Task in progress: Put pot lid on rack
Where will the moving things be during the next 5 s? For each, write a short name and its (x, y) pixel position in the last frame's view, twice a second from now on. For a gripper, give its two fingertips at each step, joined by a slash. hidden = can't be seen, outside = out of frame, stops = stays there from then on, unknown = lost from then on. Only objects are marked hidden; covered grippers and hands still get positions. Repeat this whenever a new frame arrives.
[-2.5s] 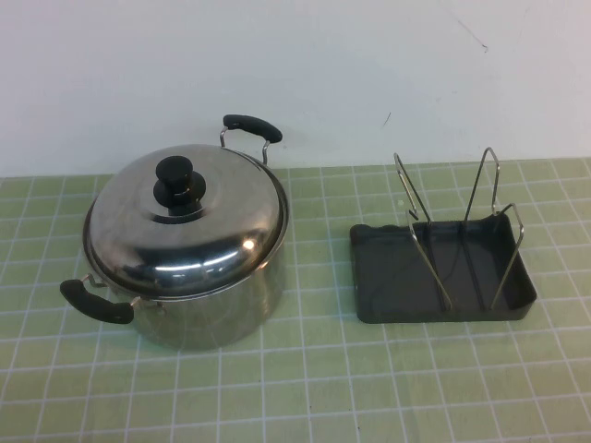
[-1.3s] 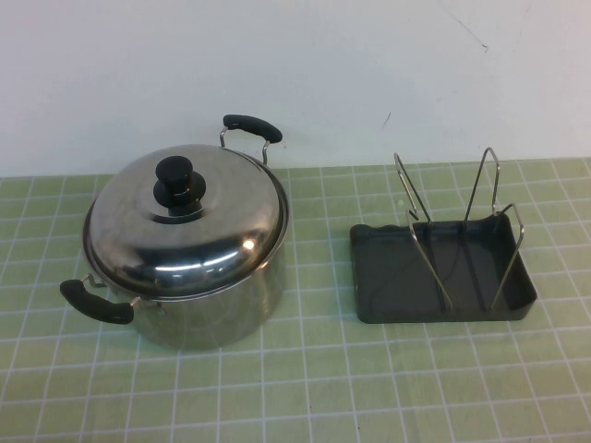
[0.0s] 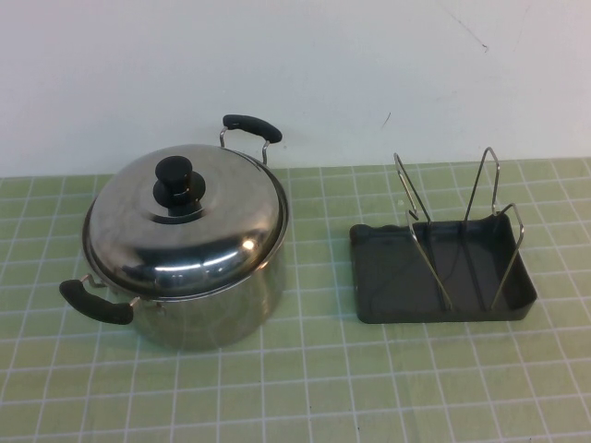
steel pot lid with black knob: (185, 220) (185, 220) (185, 220) (185, 220) (199, 199) (249, 121) (367, 113) (447, 160) (528, 165) (549, 113) (481, 130)
robot's left gripper: outside outside (59, 104)/(61, 104) (164, 139)/(223, 157) (181, 158)/(207, 166) (171, 42)/(201, 49) outside (410, 21)/(451, 44) (432, 61)/(483, 94) (357, 83)/(415, 121) (262, 189)/(262, 189)
robot's right gripper: outside outside outside outside outside outside outside outside outside outside (462, 77)/(463, 77)

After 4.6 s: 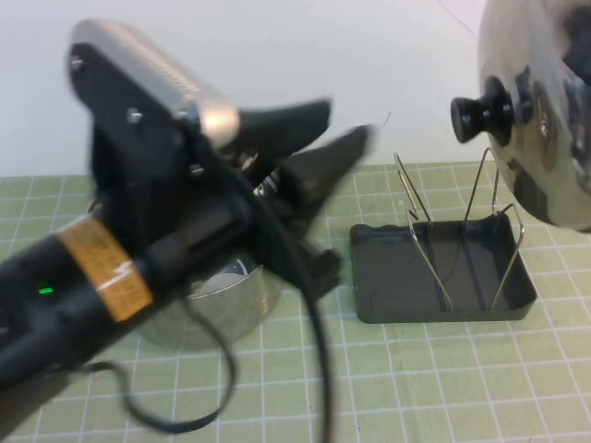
steel pot lid with black knob: (549, 100) (464, 137) (447, 170) (448, 189) (451, 191) stops
robot's left gripper: (330, 112)/(360, 130) (259, 198)/(260, 198) (256, 237)/(256, 237) (246, 254)/(246, 254) (228, 237)/(228, 237) (16, 271)/(16, 271) (14, 206)/(14, 206) outside outside (66, 395)/(67, 395) (76, 398)/(76, 398)
robot's right gripper: outside (454, 90)/(454, 90) (427, 147)/(428, 147) (456, 142)/(469, 141) (530, 62)/(541, 57) outside outside outside outside outside outside

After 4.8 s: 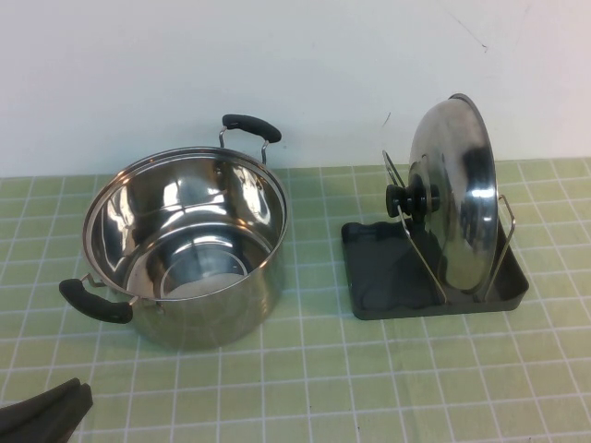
robot's left gripper: (75, 398)/(75, 398) (76, 398)/(76, 398) outside outside outside stops

